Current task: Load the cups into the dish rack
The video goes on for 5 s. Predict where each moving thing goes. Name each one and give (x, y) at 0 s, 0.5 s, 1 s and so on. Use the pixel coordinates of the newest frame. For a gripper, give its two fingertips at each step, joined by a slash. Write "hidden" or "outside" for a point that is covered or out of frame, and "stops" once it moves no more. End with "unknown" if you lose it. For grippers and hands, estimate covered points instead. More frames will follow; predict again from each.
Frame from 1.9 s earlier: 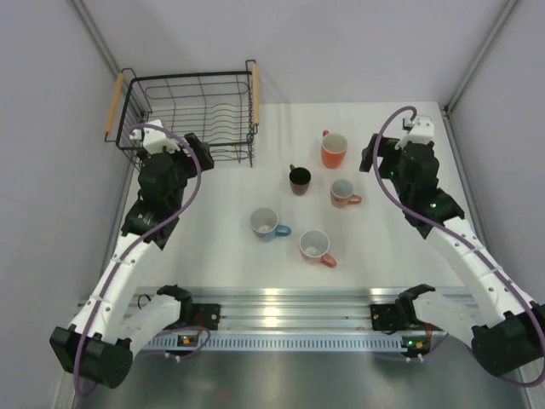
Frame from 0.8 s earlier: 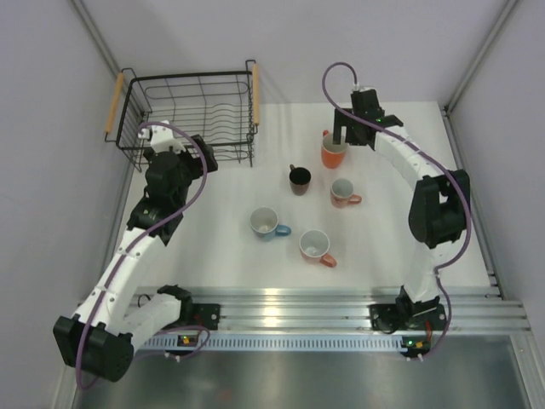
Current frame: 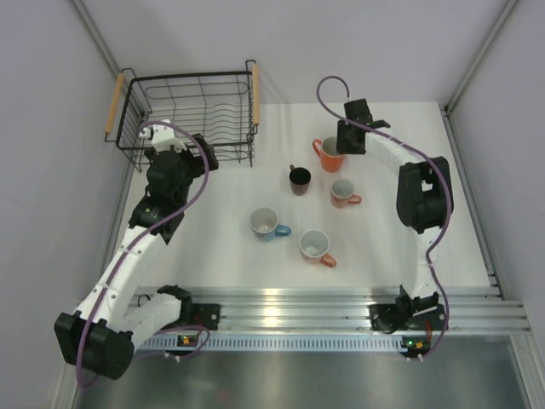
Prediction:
orange mug: (330, 154) (334, 153) (341, 150) (327, 147) (294, 154) (270, 151) (247, 154) (239, 157) (238, 157) (228, 154) (223, 150)
robot's left gripper: (180, 155)/(211, 146) (181, 155)/(212, 147) (193, 156)/(221, 148) (228, 149)/(247, 146) (248, 142)/(253, 143) (243, 147)/(254, 154) (239, 143)/(252, 151) (238, 142)/(249, 151) (237, 142)/(248, 150) (225, 141)/(235, 145) (220, 139)/(230, 142)
robot's right gripper: (340, 153)/(351, 153) (345, 154)/(349, 154) (351, 154)/(354, 155) (334, 140)/(336, 141) (289, 159)/(289, 161) (263, 154)/(262, 157) (242, 155)/(241, 157) (230, 164)/(229, 167) (229, 165)/(228, 167) (228, 164)/(225, 172) (234, 168)/(231, 177)

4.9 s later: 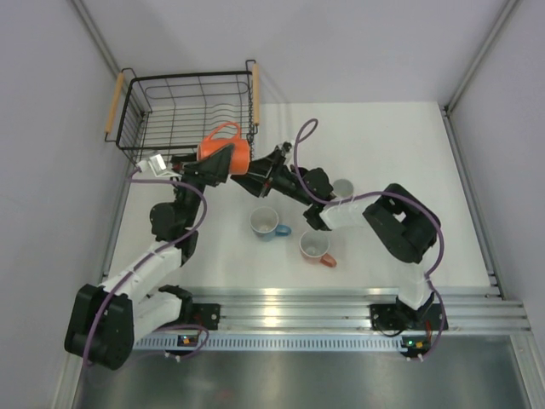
orange mug: (224, 153) (215, 133) (198, 106) (198, 89) (203, 93) (200, 105) (198, 111) stops
robot's left gripper: (220, 140)/(230, 142) (216, 134)/(229, 136) (186, 87)/(208, 85) (189, 85)/(211, 80) (188, 82)/(211, 80) (186, 98)/(208, 97) (186, 107)/(207, 106) (186, 107)/(207, 106) (184, 107)/(208, 107) (172, 92)/(197, 89) (162, 83)/(189, 77)
robot's right gripper: (233, 168)/(230, 177) (244, 169)/(241, 178) (255, 165)/(253, 173) (272, 150)/(269, 157) (292, 135)/(288, 142) (303, 129)/(298, 136) (308, 126)/(304, 133) (309, 127)/(304, 135) (310, 128)/(304, 137) (313, 130)/(307, 138) (319, 136)/(314, 140)

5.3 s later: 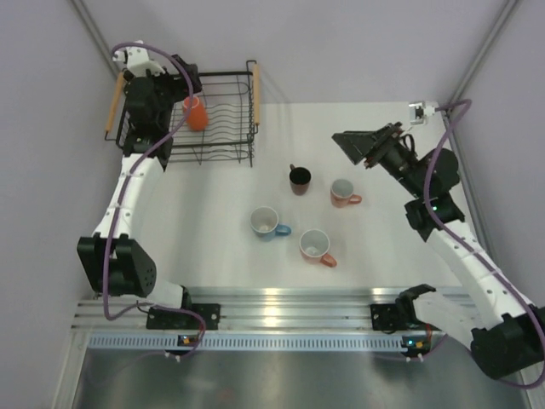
large pink patterned mug: (316, 247) (316, 247) (316, 247) (315, 247) (314, 246) (325, 221) (326, 197) (311, 189) (293, 190) (278, 199) (271, 202)
robot's left gripper: (164, 76)/(193, 66) (199, 136)/(227, 129) (205, 156)/(233, 152) (207, 156)/(235, 152) (202, 154)/(231, 150) (203, 155)/(231, 150) (239, 147)/(255, 135) (261, 160)/(267, 138) (267, 177)/(268, 150) (267, 184)/(267, 155) (264, 189)/(265, 160)
robot's right gripper: (334, 134)/(343, 132) (351, 175)/(369, 177) (327, 215)/(345, 213) (317, 237)/(335, 234) (321, 239)/(323, 239) (335, 223)/(337, 222) (346, 183)/(349, 183) (323, 179)/(325, 177) (300, 176)/(302, 174) (285, 185)/(286, 183) (276, 188)/(277, 186)

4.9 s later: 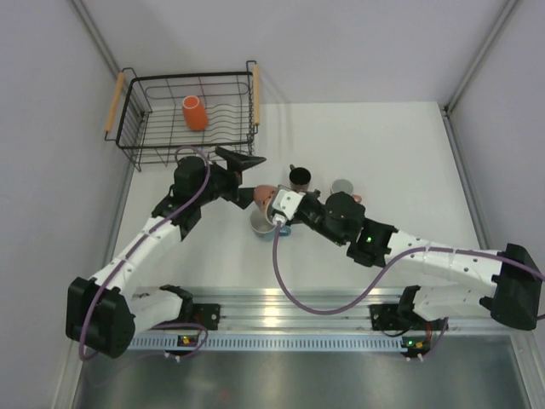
large pink patterned mug: (272, 203) (266, 194) (264, 194) (264, 193) (261, 181) (255, 155) (242, 122) (202, 99) (159, 94) (167, 107) (163, 112)
robot's left gripper: (264, 188)/(265, 160) (267, 199)/(269, 170) (269, 195)/(270, 173) (270, 195)/(269, 173) (268, 184)/(263, 162) (256, 152)/(250, 130) (243, 103)/(248, 85) (189, 96)/(207, 84) (138, 92)/(157, 81) (148, 94)/(167, 87) (145, 98)/(164, 92)
robot's right gripper: (276, 188)/(278, 186) (270, 179)/(271, 177) (265, 181)/(266, 179) (266, 184)/(268, 179) (267, 185)/(278, 171) (291, 185)/(304, 172) (304, 190)/(320, 177) (331, 172)/(349, 162) (328, 175)/(345, 166) (326, 178)/(342, 170) (328, 179)/(342, 171)

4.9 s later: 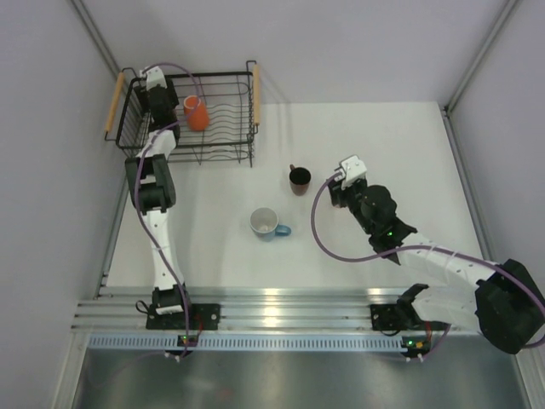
robot's left gripper: (145, 97)/(164, 91) (145, 99)/(165, 94) (148, 98)/(167, 95) (149, 98)/(169, 95) (150, 98)/(170, 95) (151, 98)/(171, 95) (149, 95)/(170, 92) (149, 104)/(172, 100) (147, 107)/(172, 102) (136, 86)/(162, 79) (158, 82)/(184, 79)

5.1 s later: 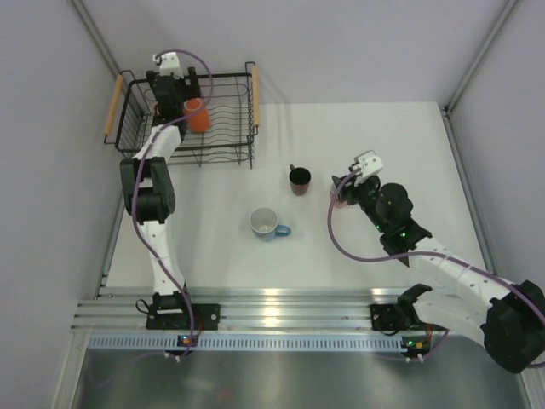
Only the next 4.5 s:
blue mug: (267, 223) (267, 223) (267, 223) (267, 223) (267, 223) (269, 223) (274, 223) (282, 219) (308, 194) (318, 184)
robot's left gripper: (166, 82)/(193, 80) (205, 63)/(236, 62) (225, 130)/(254, 130) (180, 145)/(214, 140) (182, 160)/(215, 156) (181, 163)/(215, 160) (180, 165)/(214, 161) (178, 166)/(211, 158) (222, 152)/(250, 145) (274, 161)/(288, 140)
robot's right gripper: (334, 175)/(349, 167) (335, 175)/(352, 166) (334, 179)/(351, 171) (284, 207)/(298, 198) (267, 212)/(281, 204) (265, 224)/(277, 216) (269, 218)/(271, 217) (288, 213)/(290, 211) (322, 174)/(326, 172) (325, 171)/(329, 169)

